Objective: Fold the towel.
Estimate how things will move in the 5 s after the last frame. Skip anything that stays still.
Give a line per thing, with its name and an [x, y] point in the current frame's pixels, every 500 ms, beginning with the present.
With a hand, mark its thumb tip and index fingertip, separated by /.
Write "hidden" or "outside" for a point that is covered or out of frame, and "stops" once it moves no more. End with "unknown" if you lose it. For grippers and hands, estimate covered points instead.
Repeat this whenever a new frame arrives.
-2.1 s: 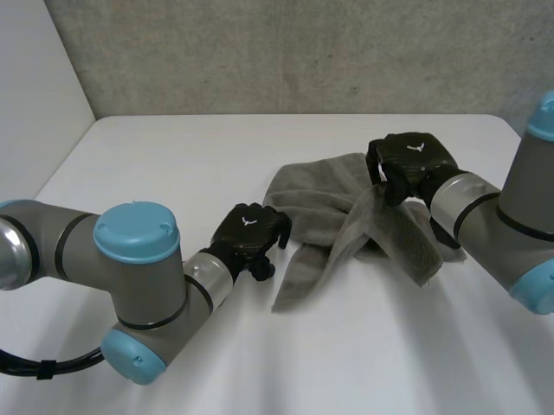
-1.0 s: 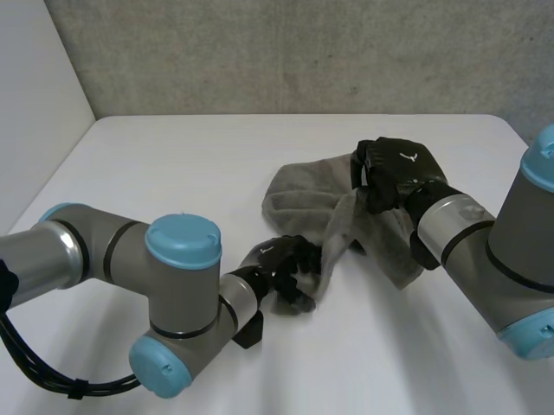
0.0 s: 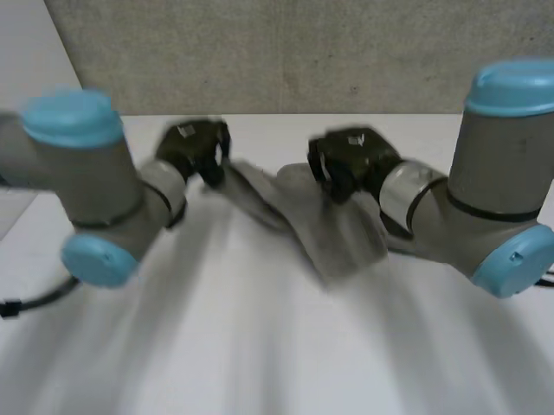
gray towel: [318, 217] [286, 213] [256, 225] [267, 221] [285, 223] [289, 223] [293, 218] [303, 206] [280, 155] [264, 116] [274, 204]
left robot hand: [217, 181]/[226, 159] [143, 110]/[152, 89] [142, 150]/[147, 137] [155, 182]/[165, 152] [182, 253]/[203, 193] [223, 284]/[242, 228] [223, 257]/[236, 229] [196, 195]/[206, 169] [171, 220]/[182, 194] outside [167, 229]/[184, 209]
right robot hand: [338, 199]/[319, 181] [293, 191]/[271, 176] [263, 241]/[235, 188] [313, 258]/[282, 187] [405, 269]/[379, 211] [422, 276]/[400, 232] [431, 254]/[413, 220] [458, 199]/[439, 170] [458, 205]/[427, 179] outside [412, 229]/[381, 200]

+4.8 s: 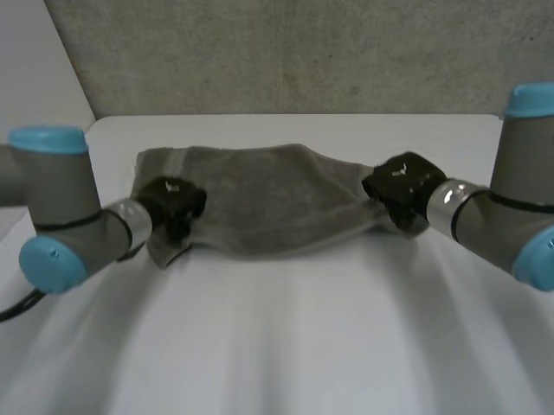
gray towel: [273, 199] [276, 211] [278, 222] [279, 227] [279, 227] [279, 225] [280, 223] [282, 221] [295, 187] [287, 86] [286, 171]
left robot hand: [179, 236]/[197, 216] [149, 217]/[166, 199] [157, 214]/[176, 182] [165, 237]/[192, 188] [164, 289]/[184, 247] [159, 276]/[171, 241] [141, 246]/[151, 216] [119, 217]/[130, 192] [106, 174]/[113, 149] [122, 49]/[125, 22] [132, 175]/[146, 148]
right robot hand: [403, 225]/[372, 197] [424, 237]/[393, 205] [426, 245]/[396, 213] [424, 246]/[396, 214] [422, 250]/[395, 218] [421, 253]/[394, 222] [423, 250]/[396, 218] [426, 245]/[399, 213] [489, 180]/[450, 152] outside [427, 237]/[393, 209]

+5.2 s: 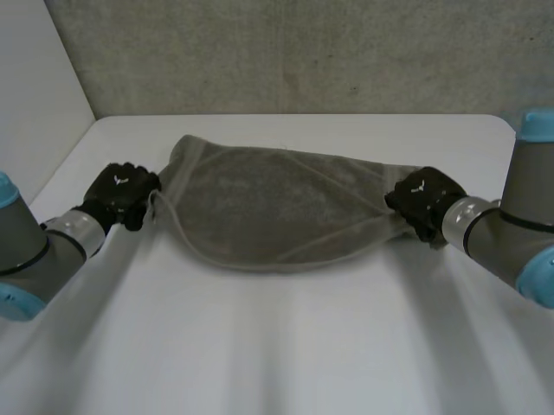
gray towel: [286, 205] [282, 214] [284, 216] [292, 224] [295, 227] [295, 227] [294, 227] [293, 222] [293, 221] [291, 235] [283, 240]
left robot hand: [136, 226]/[154, 199] [139, 275]/[171, 227] [143, 263]/[168, 229] [132, 254]/[150, 224] [135, 243]/[149, 220] [137, 240]/[149, 221] [137, 242]/[150, 222] [134, 241]/[146, 220] [97, 240]/[113, 214] [75, 229]/[98, 201] [104, 209]/[128, 184]
right robot hand: [427, 237]/[393, 209] [427, 262]/[393, 230] [427, 270]/[395, 237] [434, 290]/[406, 255] [460, 301]/[429, 255] [460, 314]/[429, 271] [449, 304]/[422, 270] [455, 289]/[431, 263] [494, 257]/[460, 233] [506, 233]/[465, 215] [477, 212]/[447, 199]

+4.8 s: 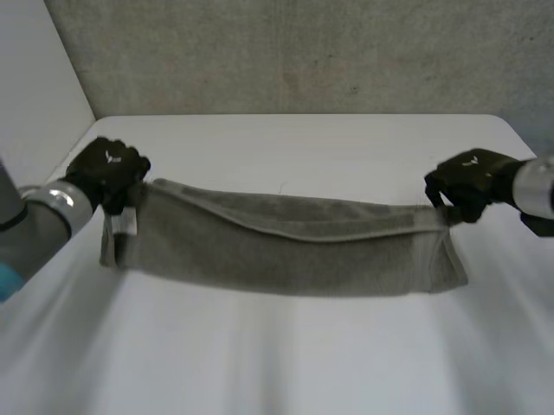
gray towel: [283, 243] [282, 235] [281, 227] [280, 220] [274, 139] [271, 115] [274, 175] [276, 234] [279, 246] [286, 242] [286, 242]
left robot hand: [114, 209]/[136, 188] [90, 209]/[116, 179] [65, 208]/[97, 171] [41, 207]/[77, 163] outside outside outside [94, 228]/[122, 203] [134, 211]/[151, 189] [156, 211]/[182, 150] [129, 218]/[159, 147]
right robot hand: [468, 217]/[439, 207] [491, 205]/[459, 188] [514, 192]/[479, 169] [537, 180]/[499, 150] outside outside outside [478, 227]/[446, 209] [454, 220]/[435, 209] [457, 220]/[432, 163] [482, 207]/[452, 154]

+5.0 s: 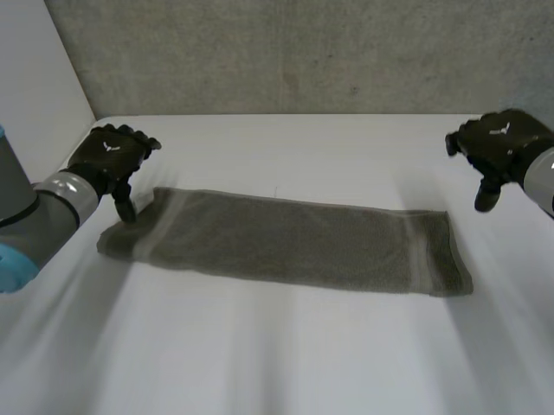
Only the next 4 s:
gray towel: [286, 242] [286, 242] [299, 242] [319, 244] [320, 246] [376, 250] [332, 251] [318, 251] [319, 252]
left robot hand: [129, 218]/[159, 147] [143, 234]/[168, 156] [151, 243]/[173, 162] [151, 244]/[173, 162] [151, 245]/[173, 163] [151, 245]/[174, 163] [151, 246]/[173, 163] [153, 248]/[175, 165] [156, 250]/[178, 168]
right robot hand: [482, 207]/[452, 154] [463, 269]/[437, 226] [472, 295]/[449, 260] [502, 279]/[477, 244] [499, 284]/[474, 246] outside [280, 218]/[259, 188] [343, 251]/[319, 218] [422, 292]/[394, 255]

